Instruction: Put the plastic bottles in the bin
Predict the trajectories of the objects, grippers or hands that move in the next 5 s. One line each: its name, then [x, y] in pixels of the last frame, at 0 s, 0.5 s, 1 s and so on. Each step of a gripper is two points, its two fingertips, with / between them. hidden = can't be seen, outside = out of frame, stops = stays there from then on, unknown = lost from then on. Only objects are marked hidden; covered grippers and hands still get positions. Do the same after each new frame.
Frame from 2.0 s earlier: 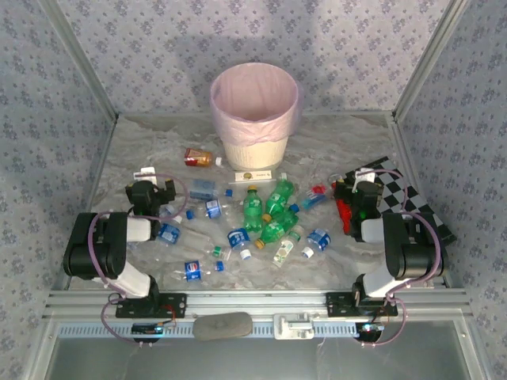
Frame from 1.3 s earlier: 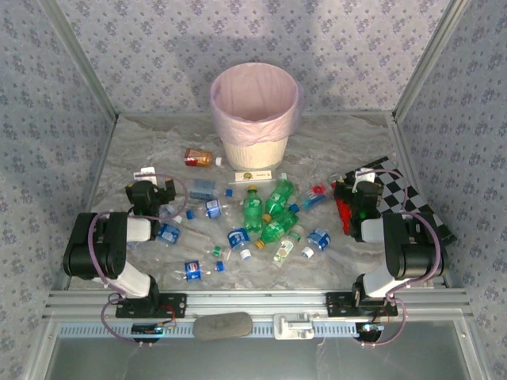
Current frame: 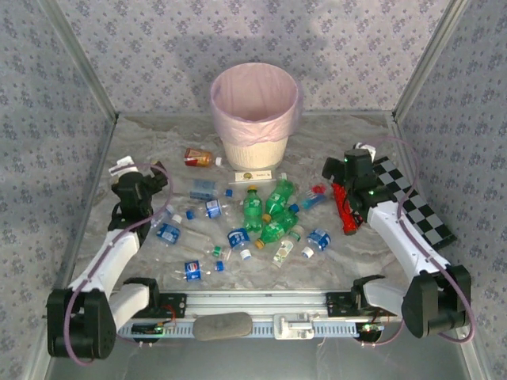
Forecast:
blue-label water bottle with white cap: [318, 240] [318, 240] [318, 240] [318, 240] [319, 231] [316, 182] [300, 116] [278, 83] [262, 93] hidden hidden
robot's left gripper: [128, 178]/[154, 165] [177, 187]/[201, 178] [180, 186]/[204, 176] [177, 187]/[201, 176] [174, 188]/[198, 176] [154, 188]/[176, 172] [158, 200]/[177, 183] [158, 202]/[179, 186] [157, 207]/[177, 191] stops
robot's right gripper: [333, 164]/[361, 174] [323, 207]/[348, 222] [322, 221]/[340, 241] [321, 224]/[334, 239] [323, 222]/[333, 234] [316, 161]/[330, 168] [297, 89]/[313, 92] [270, 55]/[284, 58] [252, 75]/[265, 78] [245, 86]/[261, 90] [239, 81]/[264, 86]

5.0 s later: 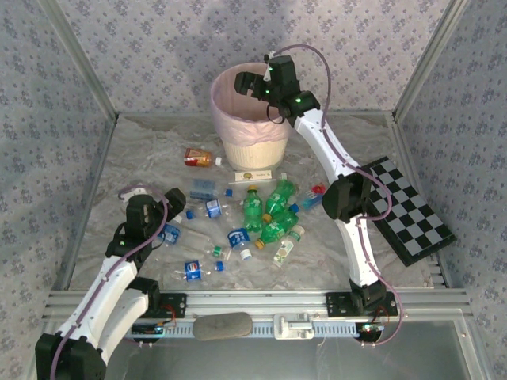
clear unlabelled bottle: [149, 228] [149, 228] [149, 228] [149, 228] [149, 228] [149, 228] [148, 225] [150, 222] [150, 217] [146, 185] [195, 129]
robot's left gripper: [157, 209]/[177, 193] [152, 209]/[174, 193] [140, 218]/[165, 203] [135, 233]/[160, 216] [132, 231]/[159, 216] [133, 220]/[161, 210] [138, 225]/[166, 218] [140, 220]/[162, 216] [145, 218]/[155, 216] [136, 182]/[147, 178] [188, 125]/[199, 124]
robot's right gripper: [239, 81]/[264, 86] [245, 73]/[273, 77] [273, 124]/[304, 124] [295, 164]/[324, 166] [296, 162]/[324, 166] [301, 164]/[330, 169] [305, 163]/[333, 170] [305, 163]/[333, 171] [310, 164]/[337, 173] [318, 169]/[343, 180] [321, 172]/[345, 184]

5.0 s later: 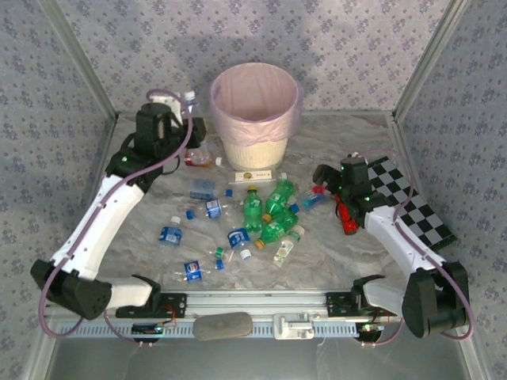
clear unlabelled bottle: [195, 129] [242, 68] [257, 84] [260, 104] hidden hidden hidden hidden hidden hidden hidden
red-and-blue-label bottle with blue cap: [312, 197] [312, 197] [312, 197] [312, 197] [312, 197] [312, 197] [312, 197] [312, 197] [314, 192] [314, 164] [314, 135]
robot's left gripper: [189, 124]/[200, 123] [237, 62]/[247, 63] [253, 79]/[263, 80] [247, 84]/[271, 86] [249, 79]/[277, 85] [223, 118]/[252, 126] [184, 171]/[212, 168] [168, 179]/[196, 171] [164, 182]/[191, 172] [163, 183]/[190, 171] [160, 187]/[186, 174]
robot's right gripper: [321, 172]/[345, 184] [321, 176]/[345, 187] [323, 179]/[348, 188] [320, 182]/[345, 191] [319, 182]/[343, 194] [315, 180]/[337, 196] [307, 183]/[327, 201] [306, 185]/[323, 204] [310, 189]/[322, 202] [307, 179]/[316, 187] [308, 133]/[320, 137]

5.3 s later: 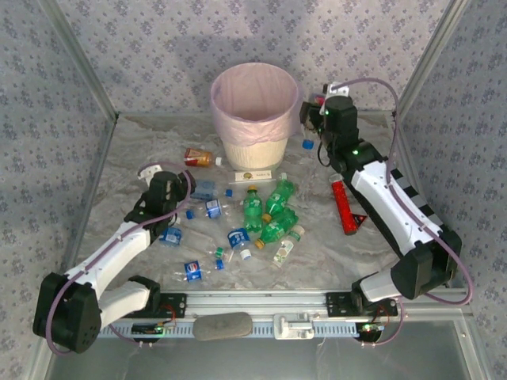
red-and-blue-label bottle with blue cap: [314, 118] [280, 82] [259, 92] hidden hidden hidden hidden hidden hidden hidden hidden
robot's left gripper: [159, 189]/[184, 175] [157, 191]/[181, 177] [154, 194]/[178, 179] [157, 195]/[181, 181] [162, 192]/[188, 181] [158, 205]/[187, 196] [156, 232]/[182, 221] [154, 243]/[178, 233] [159, 240]/[180, 231] [158, 241]/[175, 234] [152, 230]/[167, 223]
robot's right gripper: [308, 104]/[322, 106] [274, 60]/[287, 60] [248, 83]/[260, 83] [237, 89]/[263, 87] [242, 78]/[270, 77] [273, 113]/[303, 111] [294, 151]/[323, 153] [297, 159]/[325, 163] [298, 158]/[326, 163] [299, 159]/[327, 163] [299, 163]/[327, 167]

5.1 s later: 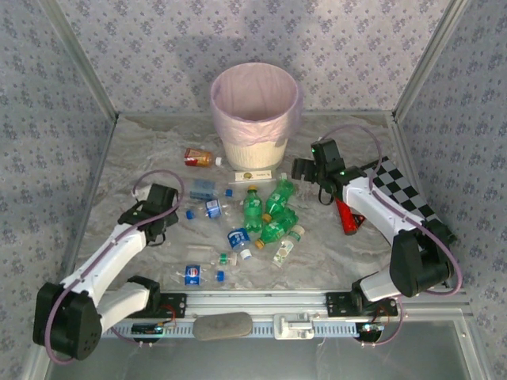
blue-label water bottle with white cap: hidden [184, 131] [208, 98] [246, 74] hidden hidden hidden hidden hidden hidden hidden
robot's left gripper: [151, 220]/[166, 213] [159, 153]/[175, 146] [202, 87]/[219, 89] [245, 53]/[260, 56] [260, 81]/[273, 84] [256, 80]/[277, 86] [256, 76]/[281, 84] [219, 99]/[247, 106] [165, 128]/[191, 116] [176, 152]/[192, 131] [191, 167]/[199, 143]
robot's right gripper: [299, 167]/[326, 172] [298, 179]/[323, 184] [292, 182]/[316, 188] [292, 182]/[315, 188] [293, 181]/[317, 187] [294, 179]/[317, 185] [293, 180]/[317, 186] [291, 182]/[315, 189] stops

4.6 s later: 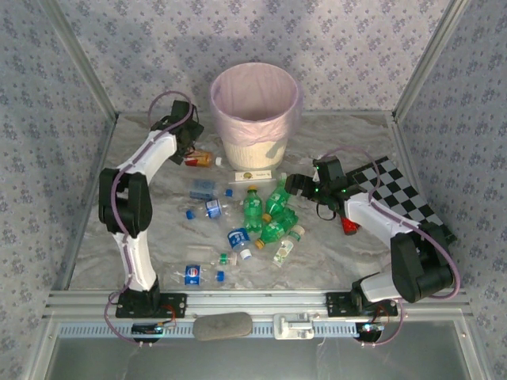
red-and-orange-label bottle: [201, 158] [201, 158] [202, 160] [197, 155] [185, 126] [196, 94] [253, 64] [265, 96] [249, 112] hidden [238, 120]
robot's left gripper: [179, 155]/[193, 132] [192, 168]/[200, 145] [194, 171]/[199, 155] [191, 169]/[194, 157] [167, 128]/[175, 116] [185, 89]/[198, 82] [242, 51]/[258, 52] [258, 85]/[272, 87] [251, 87]/[278, 93] [253, 75]/[282, 86] [212, 124]/[242, 132]
robot's right gripper: [289, 184]/[313, 191] [292, 184]/[316, 191] [294, 185]/[318, 191] [294, 185]/[319, 191] [293, 185]/[317, 191] [291, 186]/[315, 192] [292, 186]/[317, 191] [295, 188]/[320, 194] [295, 188]/[320, 194] [294, 190]/[318, 198] [286, 205]/[311, 214]

